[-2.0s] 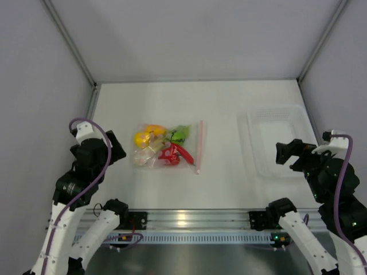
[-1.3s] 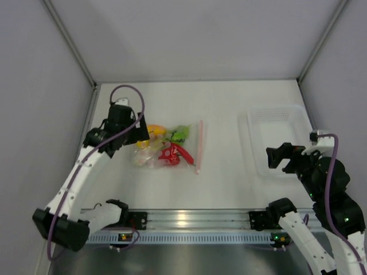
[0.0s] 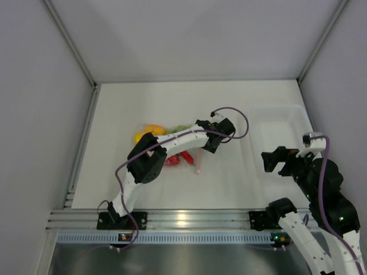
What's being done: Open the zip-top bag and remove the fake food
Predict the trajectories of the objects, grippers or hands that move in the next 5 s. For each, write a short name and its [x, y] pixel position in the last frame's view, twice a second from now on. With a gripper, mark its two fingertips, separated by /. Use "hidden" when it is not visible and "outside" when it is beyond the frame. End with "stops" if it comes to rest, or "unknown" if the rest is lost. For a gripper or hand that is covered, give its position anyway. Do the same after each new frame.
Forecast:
clear zip-top bag of fake food: [168, 146] [168, 146] [168, 145] [171, 138] [177, 128] [184, 125] [188, 124] [188, 127] [185, 130] [187, 125] [185, 130]
robot's left gripper: [190, 140]/[205, 147] [190, 141]/[200, 147] [196, 142]/[196, 142] [195, 129]/[195, 129] [189, 104]/[189, 104] [181, 93]/[181, 93] [180, 99]/[180, 99] stops
robot's right gripper: [263, 152]/[285, 152] [262, 153]/[284, 152] [262, 153]/[284, 152] [252, 155]/[271, 150] [228, 159]/[236, 145] [209, 149]/[218, 137] [214, 140]/[224, 127] [212, 137]/[221, 123] [210, 136]/[214, 127] [209, 131]/[210, 129] [208, 131]/[210, 127]

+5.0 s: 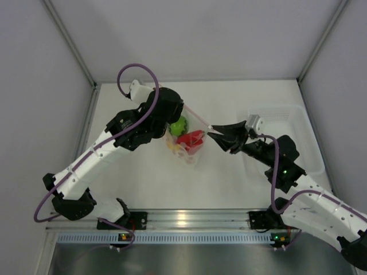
clear zip-top bag of fake food: [185, 130] [187, 125] [184, 132] [183, 137] [192, 144] [197, 149] [198, 150] [199, 150] [200, 151] [204, 147] [203, 146]
robot's left gripper: [180, 101]/[180, 101] [180, 101]/[180, 100] [172, 104]/[173, 103] [162, 100]/[175, 97] [192, 102]/[198, 123] [209, 109]/[206, 129] [212, 119]/[209, 131] [215, 124]/[213, 130] [214, 127]/[213, 128] [196, 117]/[195, 118] [174, 119]/[173, 119]
robot's right gripper: [208, 132]/[211, 127] [209, 129]/[209, 129] [205, 115]/[205, 115] [198, 123]/[198, 123] [203, 125]/[203, 125] [211, 132]/[211, 132] [212, 131]/[212, 131] [213, 130]/[213, 130] [215, 130]/[215, 130] [225, 125]/[225, 125] [229, 126]/[229, 125]

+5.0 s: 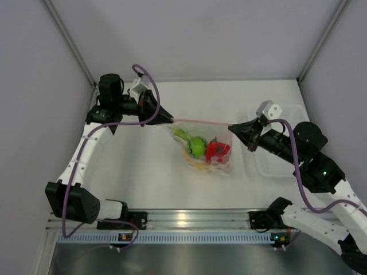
clear zip-top bag of fake food: [202, 146] [208, 147] [209, 147] [219, 165] [216, 166] [204, 163] [206, 166] [210, 167] [211, 175] [214, 179] [214, 180]
robot's left gripper: [173, 119]/[172, 119] [167, 118]/[166, 119] [165, 111]/[165, 122] [179, 104]/[185, 123] [180, 99]/[186, 119] [174, 94]/[181, 115] [181, 108]/[186, 129] [182, 112]/[190, 135] [188, 115]/[193, 139] [194, 128]/[196, 146] [199, 140]/[200, 151]
robot's right gripper: [229, 126]/[229, 126] [236, 125]/[236, 125] [235, 125]/[235, 125] [221, 140]/[221, 140] [221, 143]/[221, 143] [212, 142]/[212, 141] [219, 156]/[219, 156] [221, 147]/[221, 147] [226, 153]/[226, 153] [229, 164]/[229, 164] [230, 165]/[230, 165]

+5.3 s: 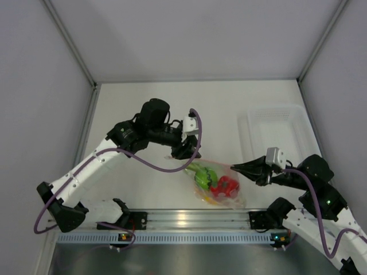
clear zip-top bag of fake food: [214, 181] [215, 182] [215, 182] [215, 182] [215, 182] [214, 182] [213, 182] [213, 183] [203, 171] [204, 168] [203, 165]
robot's left gripper: [200, 147]/[201, 157] [198, 147]/[198, 157] [199, 148]/[199, 156] [199, 150]/[199, 157] [200, 152]/[200, 159] [201, 156]/[201, 160] [204, 165]/[204, 165] [205, 168]/[205, 168] [202, 156]/[202, 156] [179, 135]/[187, 158] [165, 135]/[180, 153]
robot's right gripper: [231, 166]/[231, 166] [231, 165]/[231, 165] [231, 166]/[231, 166] [231, 166]/[231, 166] [232, 166]/[232, 166] [230, 166]/[230, 166] [221, 160]/[221, 160] [216, 169]/[217, 159] [205, 155]/[205, 155] [204, 166]/[204, 166] [202, 171]/[202, 170]

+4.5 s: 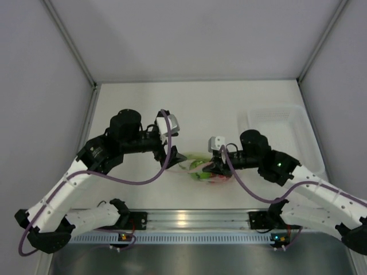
clear zip-top bag of fake food: [205, 168] [203, 165] [203, 169] [204, 172] [208, 174] stops
robot's left gripper: [178, 134]/[186, 157] [166, 136]/[180, 154] [170, 143]/[181, 160] [167, 150]/[179, 166] [172, 156]/[182, 172] [185, 175]/[193, 195] [192, 176]/[201, 191] [196, 180]/[203, 193] [197, 180]/[204, 193] [196, 178]/[203, 190] [198, 182]/[204, 193]
robot's right gripper: [203, 170]/[203, 170] [202, 170]/[202, 169] [209, 176]/[209, 175] [207, 184]/[207, 184] [206, 196]/[206, 196] [206, 191]/[206, 191] stops

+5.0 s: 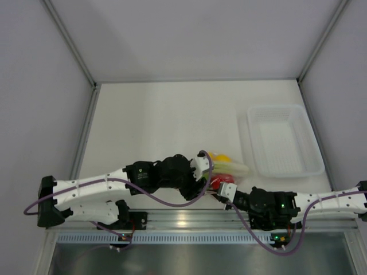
clear zip-top bag of fake food: [211, 174] [212, 173] [212, 173] [212, 172] [212, 171] [209, 169] [198, 158] [178, 140] [181, 138] [183, 139] [185, 138]
robot's left gripper: [198, 183]/[203, 193] [197, 182]/[202, 190] [197, 179]/[199, 182] [202, 178]/[203, 180] [203, 180]/[204, 182] [203, 180]/[203, 180] [189, 143]/[189, 143] [176, 116]/[176, 116] [180, 124]/[180, 124] [184, 124]/[184, 124] [179, 118]/[179, 118]
robot's right gripper: [207, 190]/[207, 190] [209, 189]/[209, 189] [211, 187]/[211, 187] [212, 186]/[212, 186] [214, 185]/[214, 185] [214, 184]/[214, 184] [207, 169]/[224, 150] [189, 146]/[207, 142] [193, 141]/[207, 144] [197, 145]/[205, 147] [215, 141]/[215, 141]

